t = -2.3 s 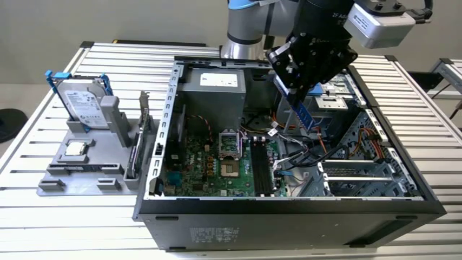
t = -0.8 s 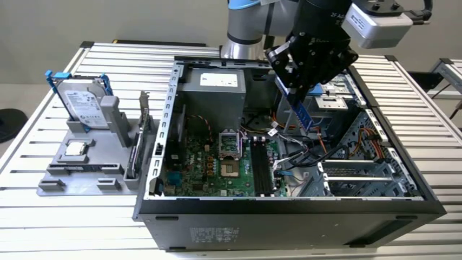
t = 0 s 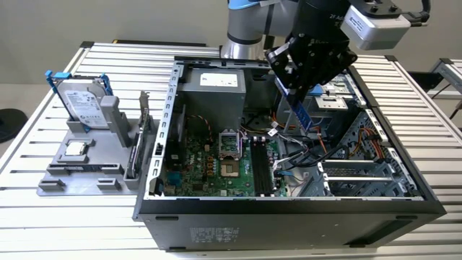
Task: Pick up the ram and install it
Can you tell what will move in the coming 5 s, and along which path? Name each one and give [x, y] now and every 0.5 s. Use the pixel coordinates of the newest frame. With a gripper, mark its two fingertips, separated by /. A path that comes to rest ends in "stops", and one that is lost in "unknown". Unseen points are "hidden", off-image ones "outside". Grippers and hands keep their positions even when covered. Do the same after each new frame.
blue RAM stick: [292, 101] [292, 102] [292, 103] [291, 104] [291, 105] [290, 106] [290, 107] stops
gripper: [293, 103]/[293, 103] [293, 103]/[293, 103] [292, 105]/[292, 105] [292, 106]/[292, 106] [291, 107]/[291, 107] [291, 108]/[291, 108] [291, 110]/[291, 110] stops

